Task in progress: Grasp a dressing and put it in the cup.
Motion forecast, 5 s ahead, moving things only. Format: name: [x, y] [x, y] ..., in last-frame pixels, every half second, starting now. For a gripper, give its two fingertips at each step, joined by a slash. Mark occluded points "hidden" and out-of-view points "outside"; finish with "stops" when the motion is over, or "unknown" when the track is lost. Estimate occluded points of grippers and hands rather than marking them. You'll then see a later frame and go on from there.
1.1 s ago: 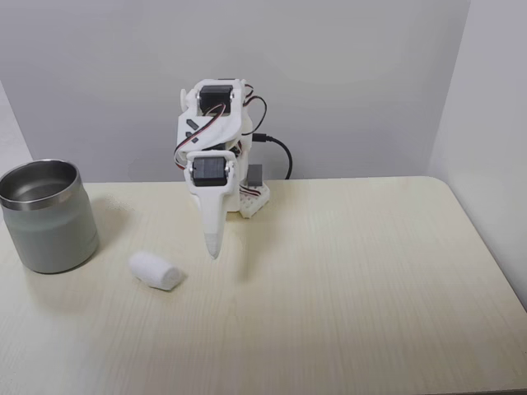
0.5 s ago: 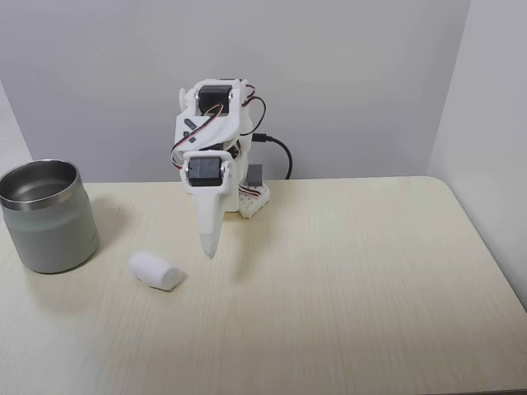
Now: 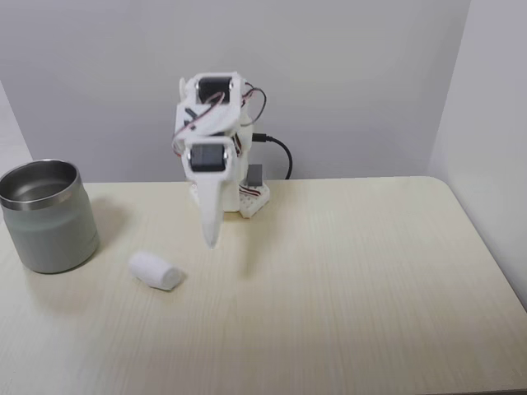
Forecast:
white gauze roll: [155, 271] [155, 271] [155, 271] [154, 272] [152, 274] [149, 276] [131, 245] [108, 206] [85, 167] [50, 147] [41, 145]
white robot gripper: [212, 249]/[212, 242] [171, 229]/[191, 221] [131, 210]/[170, 201] [113, 215]/[158, 201] [127, 258]/[159, 234] [141, 300]/[160, 266] [127, 275]/[143, 244] [106, 232]/[122, 208] [85, 190]/[100, 172] [48, 163]/[65, 156] [33, 161]/[55, 156]

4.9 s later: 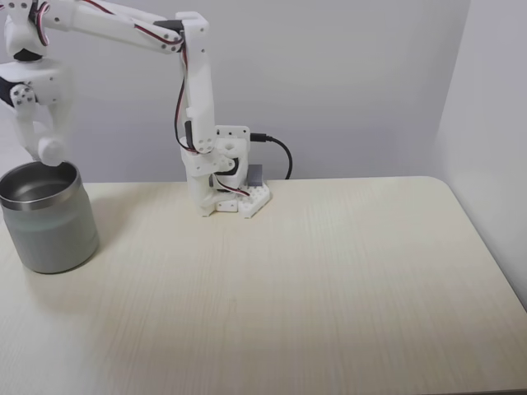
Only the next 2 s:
white gauze roll: [44, 145] [26, 146] hidden hidden hidden
white robot gripper: [37, 161]/[59, 156] [19, 160]/[40, 155] [0, 142]/[34, 153] [0, 149]/[36, 153] [0, 170]/[44, 165]

